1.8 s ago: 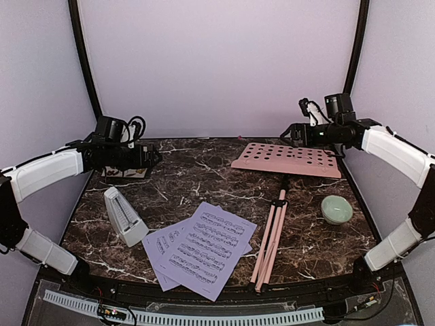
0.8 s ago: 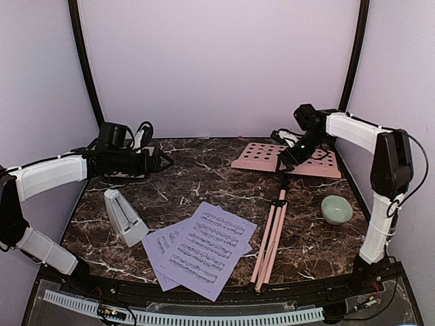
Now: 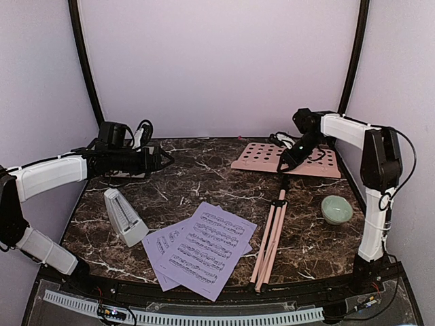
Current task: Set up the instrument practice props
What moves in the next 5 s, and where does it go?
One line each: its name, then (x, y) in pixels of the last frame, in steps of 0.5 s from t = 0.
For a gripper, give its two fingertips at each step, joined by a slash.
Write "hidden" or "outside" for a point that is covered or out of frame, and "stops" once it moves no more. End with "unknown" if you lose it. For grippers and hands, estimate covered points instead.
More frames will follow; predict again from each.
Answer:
pink music stand: (282, 188) (281, 190) (281, 183) (276, 147) (264, 102) (258, 77) (262, 67) (271, 64) (277, 65) (276, 66) (272, 65)
lavender sheet music page: (207, 249) (203, 245) (200, 243) (196, 235) (193, 231) stops
robot's left gripper: (157, 165)/(174, 161) (157, 165)/(174, 161) (158, 164)/(175, 159) (163, 158)/(179, 157) (186, 161)/(199, 171) (213, 166)/(226, 175) (213, 146)/(225, 154) (236, 139)/(246, 146) (238, 143)/(249, 151) (233, 137)/(250, 144) (243, 143)/(246, 145)
robot's right gripper: (279, 172)/(281, 170) (280, 172)/(281, 171) (285, 167)/(285, 166) (275, 128)/(275, 128) (258, 105)/(258, 105) (246, 83)/(247, 83) (247, 73)/(247, 72) (247, 77)/(247, 76) (252, 87)/(252, 87) (252, 89)/(252, 88) (244, 92)/(244, 91)

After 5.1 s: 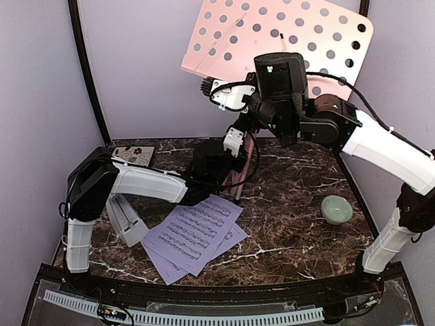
pink music stand: (271, 65) (271, 66) (267, 68) (253, 71) (245, 73) (245, 73) (245, 73) (245, 73) (246, 73) (251, 73) (253, 71)
robot's right gripper: (243, 89)/(243, 89) (226, 91)/(234, 70) (215, 84)/(243, 42) (215, 147)/(239, 97) (270, 188)/(285, 171) (258, 161)/(269, 153) (243, 151)/(252, 145) (240, 153)/(245, 149) (240, 151)/(242, 149) (247, 151)/(249, 149) (252, 149)/(254, 147)

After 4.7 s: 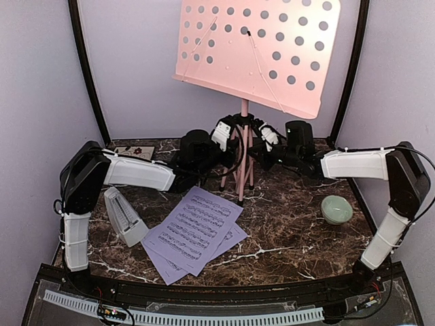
pink music stand: (255, 71) (251, 70) (246, 69) (238, 67) (232, 66) (229, 65) (227, 65) (227, 65) (227, 65) (229, 65) (233, 65)
robot's left gripper: (234, 138)/(237, 140) (233, 138)/(236, 140) (228, 136)/(231, 138) (220, 135)/(223, 137) (213, 133)/(216, 135) (211, 133)/(214, 135) (210, 133)/(213, 135) (210, 133)/(213, 135) (205, 138)/(214, 143) (191, 149)/(204, 158) (198, 151)/(207, 160)
robot's right gripper: (250, 150)/(252, 148) (254, 147)/(256, 145) (252, 145)/(253, 143) (246, 142)/(248, 140) (239, 139)/(241, 137) (250, 138)/(259, 130) (246, 161)/(259, 152) (231, 184)/(241, 177) (234, 181)/(235, 180) (235, 182)/(237, 180) (238, 180)/(240, 179)

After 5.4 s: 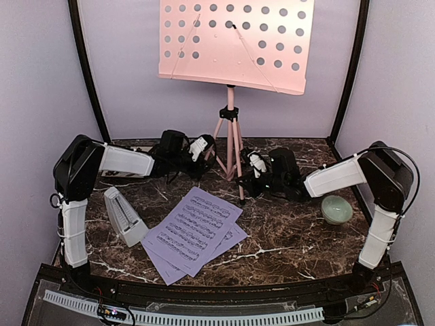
pink music stand: (234, 65) (233, 65) (230, 66) (226, 65) (225, 67) (224, 63) stops
robot's left gripper: (205, 159)/(211, 166) (205, 160)/(207, 162) (200, 164)/(201, 166) (194, 168)/(196, 170) (191, 169)/(193, 171) (190, 157)/(192, 159) (188, 161)/(190, 164) (188, 164)/(190, 166) (180, 163)/(193, 176) (167, 166)/(187, 177) (170, 193)/(188, 200)
robot's right gripper: (238, 180)/(240, 179) (240, 180)/(242, 179) (244, 184)/(246, 183) (248, 188)/(250, 187) (247, 190)/(249, 188) (245, 175)/(246, 174) (249, 183)/(251, 181) (250, 185)/(252, 184) (247, 201)/(257, 196) (253, 187)/(268, 180) (244, 217)/(257, 209)

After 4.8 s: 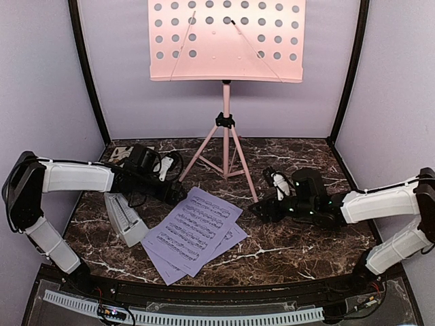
lavender sheet music page: (192, 230) (192, 230) (192, 230) (192, 229) (190, 225) (187, 221) (186, 221) (186, 221) (203, 220) (218, 213) (221, 194)
robot's left gripper: (167, 188)/(186, 197) (169, 198)/(186, 202) (173, 200)/(187, 203) (181, 201)/(190, 202) (187, 195)/(188, 196) (185, 188)/(186, 188) (194, 190)/(194, 190) (199, 191)/(199, 192) (209, 191)/(211, 202) (185, 182)/(193, 209) (174, 176)/(181, 194)
robot's right gripper: (249, 208)/(263, 201) (230, 227)/(242, 219) (221, 229)/(232, 221) (219, 227)/(229, 221) (218, 227)/(228, 220) (217, 224)/(232, 212) (228, 204)/(243, 189) (225, 208)/(232, 195) (232, 205)/(232, 205) (253, 208)/(253, 208) (268, 193)/(268, 193)

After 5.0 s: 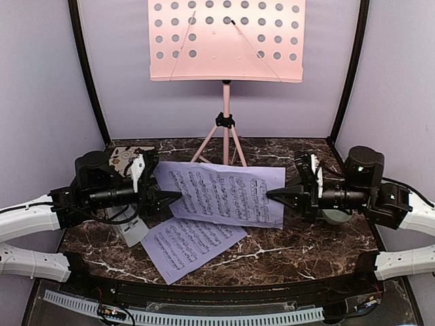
lavender sheet music page: (222, 194) (214, 189) (223, 200) (231, 211) (238, 198) (238, 177) (237, 160) (243, 165) (246, 162) (264, 79) (276, 30)
robot's left gripper: (173, 176)/(181, 195) (181, 176)/(181, 177) (201, 183)/(201, 184) (208, 197)/(208, 197) (206, 184)/(206, 205) (178, 156)/(185, 183) (203, 166)/(204, 166) (212, 160)/(212, 161) (210, 157)/(211, 162) (171, 80)/(184, 90) (159, 28)/(173, 30)
robot's right gripper: (267, 194)/(267, 194) (273, 216)/(280, 188) (262, 193)/(275, 164) (234, 206)/(241, 179) (237, 193)/(237, 193) (272, 166)/(273, 165) (274, 159)/(277, 151) (269, 162)/(270, 161) (274, 156)/(274, 156) (297, 78)/(298, 78) (307, 19)/(307, 19)

